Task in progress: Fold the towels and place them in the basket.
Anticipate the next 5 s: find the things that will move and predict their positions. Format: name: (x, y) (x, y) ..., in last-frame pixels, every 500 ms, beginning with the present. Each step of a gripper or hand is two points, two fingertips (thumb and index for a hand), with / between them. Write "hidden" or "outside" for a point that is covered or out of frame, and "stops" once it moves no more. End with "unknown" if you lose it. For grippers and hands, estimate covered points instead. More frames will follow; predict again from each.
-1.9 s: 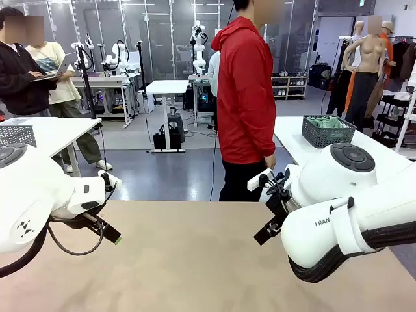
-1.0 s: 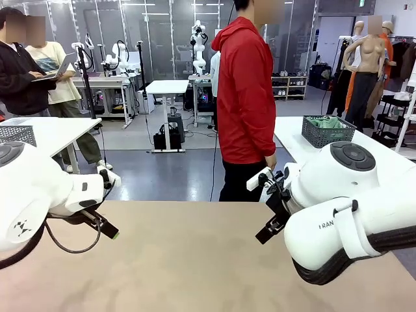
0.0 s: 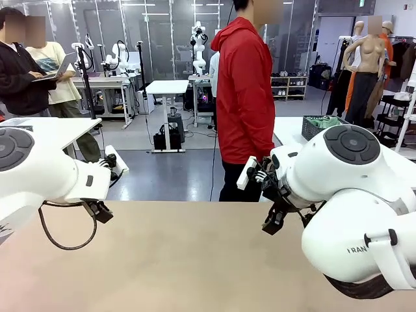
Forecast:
robot's left gripper: (107, 213)/(90, 188) (120, 223)/(108, 196) (161, 235)/(155, 208) (150, 235)/(152, 208) (148, 241)/(151, 214) (148, 241)/(151, 214) (145, 222)/(151, 197) (69, 171)/(92, 148) (20, 158)/(54, 135) (33, 160)/(65, 139) (38, 113)/(68, 105)
robot's right gripper: (280, 197)/(266, 225) (275, 200)/(262, 229) (239, 219)/(234, 249) (245, 217)/(245, 246) (243, 214)/(242, 242) (243, 214)/(243, 242) (251, 204)/(253, 231) (333, 153)/(351, 185) (380, 123)/(404, 152) (376, 126)/(399, 154) (391, 85)/(406, 102)

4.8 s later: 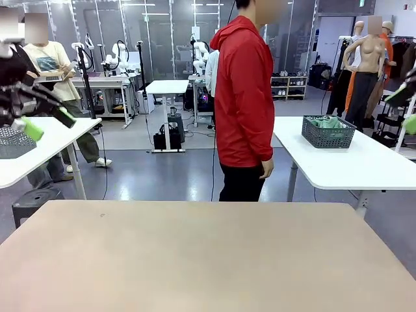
green towel: (326, 125) (326, 125) (326, 125) (326, 125) (317, 122) (308, 119) (310, 103) (310, 107) (304, 114) (300, 112) (299, 112)
dark perforated basket: (328, 132) (328, 132) (328, 132) (328, 132) (318, 129) (307, 125) (314, 107) (323, 93) (328, 86) (332, 103) (333, 135)
gray towel: hidden hidden hidden hidden hidden hidden hidden (297, 113) (294, 119) (292, 123) (292, 123)
gray and green towel bundle: hidden hidden hidden hidden hidden hidden hidden (306, 113) (306, 119) (307, 123) (307, 123)
hand on the left: (270, 174)/(263, 178) (274, 177)/(266, 181) (277, 180)/(269, 184) (280, 175)/(273, 179) (292, 151)/(289, 157) (303, 127)/(305, 134) (317, 98)/(321, 106) (322, 82)/(330, 91) (327, 80)/(337, 87) (336, 97)/(342, 104) (347, 126)/(349, 135)
hand on the right: outside outside outside outside outside outside (304, 83)/(309, 82) (304, 80)/(310, 78) (308, 73)/(313, 70) (316, 88)/(320, 86) (324, 115)/(327, 117)
robot's left gripper: (44, 135)/(74, 123) (7, 90)/(40, 86) outside/(1, 68) outside outside outside outside outside outside stops
robot's right gripper: (386, 104)/(402, 124) (408, 74)/outside outside outside outside outside outside outside stops

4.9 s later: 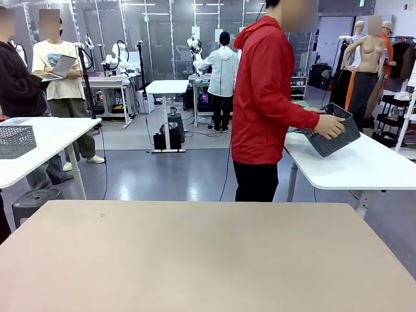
green towel: (299, 112) (299, 112) (299, 112) hidden (299, 112) (298, 112) (307, 102) (273, 135) (224, 161) (196, 168) (183, 151)
dark perforated basket: (332, 129) (346, 149) (369, 155) (382, 156) stops
hand on the left: (344, 120)/(344, 128) (361, 140)/(365, 149) (322, 154)/(322, 162) (262, 173)/(254, 179) (286, 168)/(279, 173) (289, 150)/(285, 155) (303, 113)/(302, 121) (284, 106)/(283, 115) (216, 133)/(217, 142) (162, 139)/(164, 150) (141, 107)/(137, 120)
hand on the right: (324, 112)/(327, 114) (323, 123)/(327, 125) outside (341, 127)/(335, 137) (304, 117)/(302, 123) (296, 101)/(293, 105) (309, 79)/(316, 77) (284, 97)/(288, 103) (243, 124)/(245, 132) (224, 135)/(222, 143) (229, 119)/(227, 132)

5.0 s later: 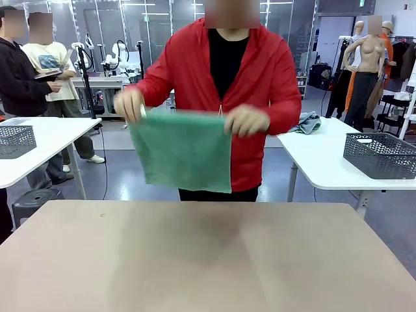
green towel: (183, 151) (165, 242) (182, 262) (184, 259) stops
hand on the left: (141, 107)/(137, 120) (133, 170)/(127, 182) (150, 216)/(148, 226) (159, 211)/(157, 221) (172, 207)/(168, 215) (185, 204)/(179, 210) (229, 182)/(222, 188) (272, 161)/(265, 167) (276, 156)/(270, 162) outside (301, 110)/(301, 117)
hand on the right: (229, 119)/(227, 132) (232, 179)/(230, 194) (231, 220)/(233, 233) (236, 206)/(238, 217) (242, 188)/(245, 197) (248, 169)/(251, 177) outside outside outside outside (293, 102)/(300, 99)
robot's left gripper: outside outside outside outside outside/(0, 70) (45, 134)/(67, 120) (60, 190)/(78, 167) (57, 191)/(74, 166) (66, 201)/(83, 175) (89, 259)/(99, 227) (107, 285)/(116, 252)
robot's right gripper: outside outside outside outside outside (319, 105)/(335, 130) (286, 183)/(295, 215) (287, 188)/(293, 219) (280, 196)/(287, 229) (255, 246)/(257, 286) (243, 273)/outside

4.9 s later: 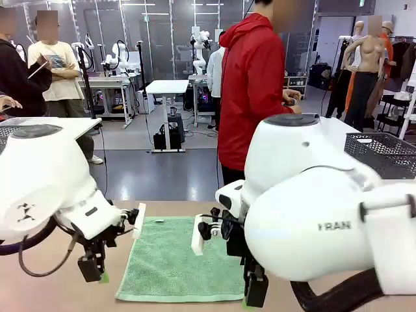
gray towel: (292, 119) (291, 125) (291, 131) (291, 132) (298, 125) (307, 116) (318, 122) (304, 144) (304, 141) (305, 143) (307, 144)
hand on the left: (300, 109)/(300, 115) (304, 118)/(304, 127) (309, 126)/(308, 135) (314, 124)/(312, 133) (324, 113)/(323, 121) (335, 100)/(334, 108) (330, 110)/(328, 118) (296, 138)/(288, 145) (322, 131)/(320, 138) (326, 137)/(325, 145) (331, 144)/(330, 152)
hand on the right: (292, 101)/(300, 97) (293, 106)/(299, 103) (293, 110)/(299, 107) (292, 109)/(297, 107) (300, 101)/(305, 98) (310, 90)/(316, 87) (304, 102)/(309, 100) outside outside outside outside
robot's left gripper: (104, 281)/(113, 247) (112, 302)/(122, 268) (112, 301)/(122, 267) outside/(122, 280) outside/(126, 284) outside/(128, 285) outside/(131, 280) outside/(129, 284) (121, 309)/(130, 282) (124, 302)/(128, 290) (126, 293)/(127, 292)
robot's right gripper: (245, 269)/(247, 310) (238, 280)/outside (237, 280)/outside (241, 283)/outside (241, 280)/outside (244, 282)/outside (244, 283)/outside (243, 285)/outside (243, 288)/outside (243, 293)/(244, 305) (242, 297)/(242, 300)

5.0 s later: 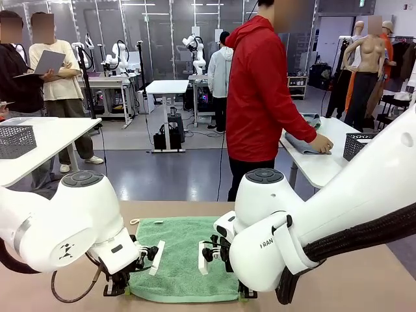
green towel: (185, 259) (185, 259) (185, 259) (185, 254) (185, 250) (185, 247) (186, 242) (186, 238) stops
hand on the left: (331, 144)/(330, 152) (320, 143)/(319, 151) (310, 142)/(309, 151) (307, 129)/(306, 137) (305, 120)/(304, 127) (314, 126)/(313, 133) outside outside outside outside outside
robot's left gripper: (126, 293)/(127, 292) (126, 293)/(127, 292) (127, 290)/(128, 289) (129, 265)/(129, 264) (129, 266)/(129, 265) (136, 249)/(136, 248) (139, 233)/(140, 232) (143, 225)/(143, 224) (140, 220)/(140, 219) (140, 225)/(140, 224) (142, 224)/(144, 213)
robot's right gripper: (242, 297)/(242, 300) (242, 297)/(242, 298) (241, 295)/(241, 296) (240, 273)/(240, 274) (241, 275)/(241, 276) (235, 257)/(235, 257) (229, 241)/(229, 241) (227, 225)/(227, 225) (229, 221)/(229, 221) (231, 220)/(231, 220) (228, 211)/(229, 221)

